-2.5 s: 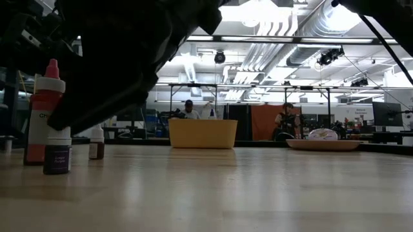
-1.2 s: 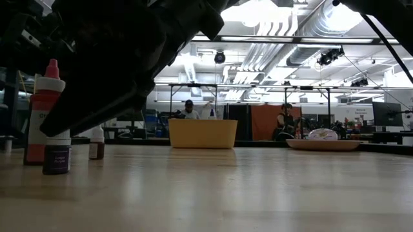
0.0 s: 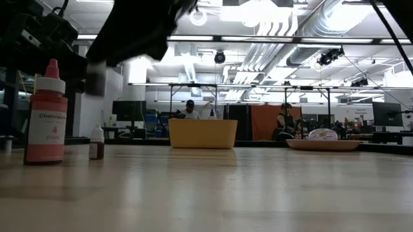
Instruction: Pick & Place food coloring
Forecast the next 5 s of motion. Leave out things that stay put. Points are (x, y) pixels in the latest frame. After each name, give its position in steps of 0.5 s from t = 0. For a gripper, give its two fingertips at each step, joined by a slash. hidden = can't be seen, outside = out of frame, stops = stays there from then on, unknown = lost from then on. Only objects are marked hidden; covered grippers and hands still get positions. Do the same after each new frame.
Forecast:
small purple food coloring bottle: (96, 75) (147, 55) (184, 49) (198, 68) (193, 96) hidden hidden hidden hidden hidden hidden
right gripper: (89, 59)/(105, 64) (141, 42)/(152, 45) (180, 41)/(188, 42) (194, 62)/(201, 63) (190, 90)/(197, 91) (185, 116)/(191, 116) (183, 122)/(190, 123) (181, 123)/(190, 124) (179, 125)/(190, 126) (177, 109)/(189, 112) (178, 77)/(186, 83)

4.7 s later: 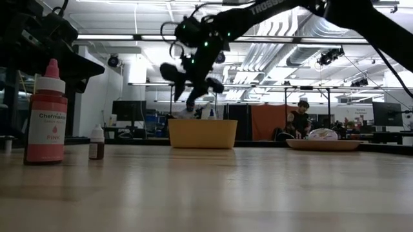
right gripper: (176, 101)/(188, 104) (179, 60)/(185, 69) (183, 20)/(183, 33) (188, 31)/(187, 45) (183, 71)/(185, 82) (167, 97)/(173, 106) (135, 109)/(146, 117) (99, 119)/(115, 125) (98, 124)/(107, 130) (96, 123)/(106, 130) (92, 128)/(103, 133)

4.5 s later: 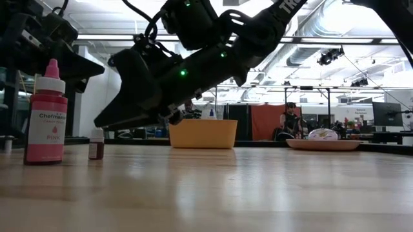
small dark red food coloring bottle: (97, 143) (96, 143) (95, 143) (95, 143) (94, 143) (93, 143) (91, 143) (90, 139) (124, 101) (176, 94) (202, 101)
right gripper: (96, 123)/(106, 130) (92, 128)/(103, 133) (88, 132)/(100, 137) (84, 136)/(98, 140) (81, 139)/(98, 143) (78, 142)/(97, 145) (76, 143)/(95, 146) (76, 137)/(93, 140) (115, 99)/(128, 103) (172, 92)/(180, 95) (198, 98)/(205, 100)

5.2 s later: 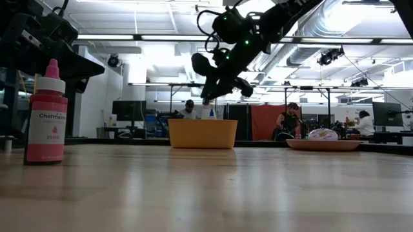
right gripper: (202, 97)/(208, 99) (197, 97)/(204, 99) (189, 106)/(196, 108) (181, 115)/(187, 117) (178, 117)/(187, 119) (176, 110)/(183, 112) (165, 86)/(171, 92) (153, 60)/(158, 68) (133, 47)/(137, 58) (109, 31)/(113, 43) (87, 36)/(96, 48)

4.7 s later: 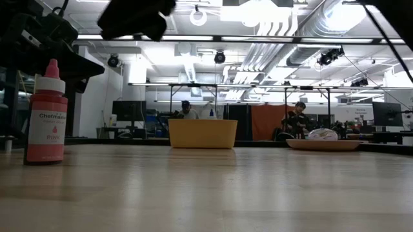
large pink food coloring bottle: (47, 116) (47, 116) (47, 116) (47, 116) (47, 116) (47, 116) (45, 116) (44, 115) (49, 77) (70, 14) hidden
right gripper: (99, 24)/(104, 37) (78, 45)/(91, 56) (57, 65)/(79, 74) (39, 82)/(68, 89) (36, 82)/(65, 89) (34, 82)/(62, 88) (34, 83)/(60, 88) (35, 84)/(59, 88) (35, 64)/(59, 67) outside outside

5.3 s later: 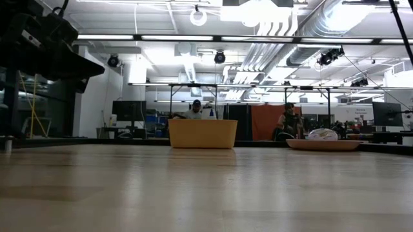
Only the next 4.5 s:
large pink food coloring bottle: hidden (184, 1) (196, 24) (192, 68) (190, 95) (188, 109) (187, 123) stops
right gripper: outside outside (193, 8)/(203, 10) (188, 56)/(197, 57) (186, 85)/(194, 85) (184, 100)/(193, 100) (182, 115)/(192, 115) (182, 118)/(192, 118) (180, 118)/(193, 118) (177, 117)/(192, 118)

